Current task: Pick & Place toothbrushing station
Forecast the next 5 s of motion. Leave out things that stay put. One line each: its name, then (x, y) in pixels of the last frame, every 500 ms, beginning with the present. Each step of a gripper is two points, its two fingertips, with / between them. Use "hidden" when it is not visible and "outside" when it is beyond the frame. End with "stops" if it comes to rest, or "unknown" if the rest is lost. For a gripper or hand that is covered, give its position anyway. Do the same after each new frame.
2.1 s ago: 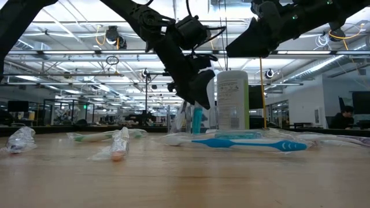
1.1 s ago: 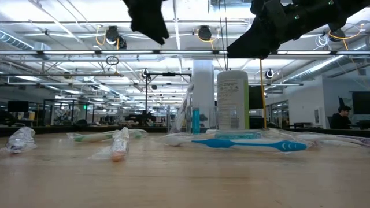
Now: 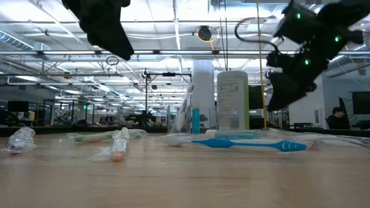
wrapped pink and white toothbrush: (292, 135) (292, 135) (281, 121) (270, 99) (262, 46) (226, 32) (216, 75) (210, 89) (213, 101) (214, 106) (214, 107)
robot's left gripper: (131, 58)/(133, 53) (134, 57)/(138, 51) (135, 57)/(139, 52) (135, 56)/(139, 52) (135, 56)/(139, 52) (136, 57)/(140, 52) (135, 56)/(139, 52) (139, 54)/(142, 51) (139, 54)/(142, 50) (138, 55)/(142, 50) (137, 64)/(143, 58)
robot's right gripper: (269, 109)/(276, 108) (280, 134)/(288, 134) (284, 136)/(285, 136) (255, 91)/(255, 91) (257, 10)/(257, 10) (218, 9)/(218, 9) (207, 62)/(207, 62) (203, 82)/(203, 82) (201, 88)/(204, 89) (199, 72)/(205, 74) (211, 69)/(213, 72)

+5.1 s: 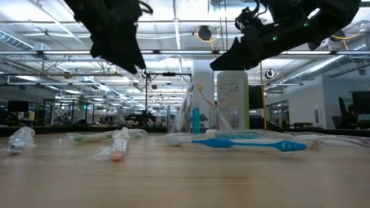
wrapped green and white toothbrush: (108, 136) (105, 136) (102, 135) (106, 130) (137, 102) (168, 74) (184, 82) (184, 101) (181, 106) stops
robot's left gripper: (137, 74)/(145, 69) (129, 116)/(140, 116) (122, 134)/(130, 135) (125, 134)/(125, 134) (155, 73)/(156, 73) (184, 39)/(185, 38) (193, 64)/(194, 63) (193, 81)/(195, 80) (188, 93)/(189, 93) (185, 95)/(188, 95) (180, 92)/(189, 91)
robot's right gripper: (211, 66)/(213, 69) (212, 68)/(214, 70) (212, 68)/(214, 70) (212, 68)/(214, 70) (211, 67)/(213, 69) (211, 65)/(213, 68) (211, 65)/(213, 68) (212, 69)/(214, 71) (213, 70)/(214, 72) (213, 70)/(215, 72) (214, 74)/(216, 75)

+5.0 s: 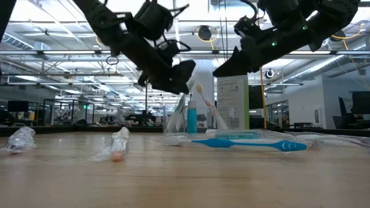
small blue mouthwash bottle: (234, 136) (234, 136) (234, 136) (234, 136) (238, 136) (241, 136) (243, 136) (230, 129) (191, 99) (188, 88) (195, 92)
robot's left gripper: (180, 92)/(189, 91) (160, 48)/(167, 43) (124, 43)/(128, 36) (125, 50)/(129, 45) (125, 50)/(129, 45) (125, 50)/(129, 45) (125, 50)/(129, 45) (125, 50)/(129, 45) (125, 50)/(129, 45) (123, 52)/(127, 46) (125, 48)/(128, 41)
robot's right gripper: (214, 74)/(216, 75) (216, 79)/(218, 81) (218, 74)/(219, 79) (207, 92)/(209, 95) (205, 129)/(210, 129) (215, 135)/(220, 134) (223, 139)/(227, 138) (211, 134)/(214, 134) (168, 84)/(171, 85) (174, 75)/(178, 74) (187, 80)/(190, 81)

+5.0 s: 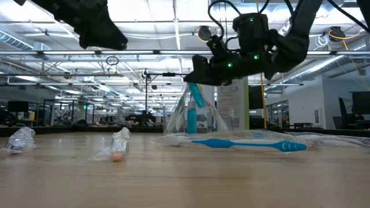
small blue mouthwash bottle: (195, 92) (199, 105) (200, 110) (201, 116) (202, 119) (202, 119) (202, 119) (202, 119) (202, 118) (201, 110) (203, 108)
robot's left gripper: (125, 48)/(128, 41) (126, 47)/(129, 40) (126, 47)/(129, 40) (125, 47)/(129, 40) (128, 43)/(132, 36) (132, 35)/(136, 27) (132, 36)/(135, 29) (131, 38)/(134, 31) stops
robot's right gripper: (187, 80)/(190, 81) (190, 93)/(194, 94) (191, 99)/(197, 99) (191, 80)/(197, 81) (194, 78)/(198, 79) (191, 92)/(196, 92) (193, 103)/(199, 102) (196, 107)/(201, 107) (197, 106)/(200, 106) (197, 99)/(201, 100) (204, 97)/(208, 98)

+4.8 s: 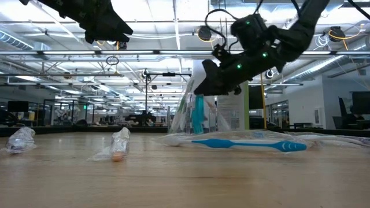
small blue mouthwash bottle: (199, 106) (209, 111) (211, 117) stops
wrapped blue and white toothbrush: (309, 138) (309, 138) (309, 138) (309, 138) (309, 138) (309, 138) (309, 138) (308, 138) (279, 117) (228, 40) (222, 65)
robot's right gripper: (196, 92)/(200, 94) (206, 98)/(210, 99) (207, 101)/(212, 102) (202, 87)/(209, 89) (213, 71)/(214, 78) (254, 113)/(252, 114) (267, 132)/(269, 130) (278, 141)/(278, 140) (239, 108)/(239, 108) (218, 24)/(218, 24) (214, 49)/(214, 50)

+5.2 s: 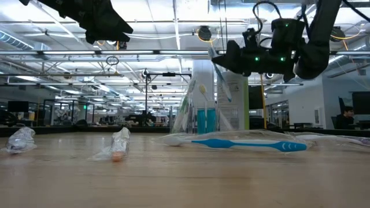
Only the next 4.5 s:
wrapped blue and white toothbrush: (220, 75) (220, 98) (220, 103) (217, 105) stops
wrapped purple and white toothbrush: (20, 141) (20, 141) (20, 141) (20, 141) (20, 141) (20, 141) (20, 141) (17, 142) (14, 138) (30, 135)
robot's left gripper: (131, 39)/(133, 31) (131, 39)/(133, 31) (131, 39)/(133, 31) (131, 39)/(133, 31) (127, 47)/(130, 35) (54, 102)/(65, 91) (11, 129)/(36, 124) outside/(23, 142) (11, 142)/(14, 142) (41, 133)/(43, 133)
robot's right gripper: (214, 61)/(214, 61) (211, 83)/(211, 83) (213, 88)/(214, 88) (213, 69)/(220, 68) (220, 61)/(224, 61) (221, 55)/(224, 53) (219, 42)/(224, 42) (220, 38)/(225, 38) stops

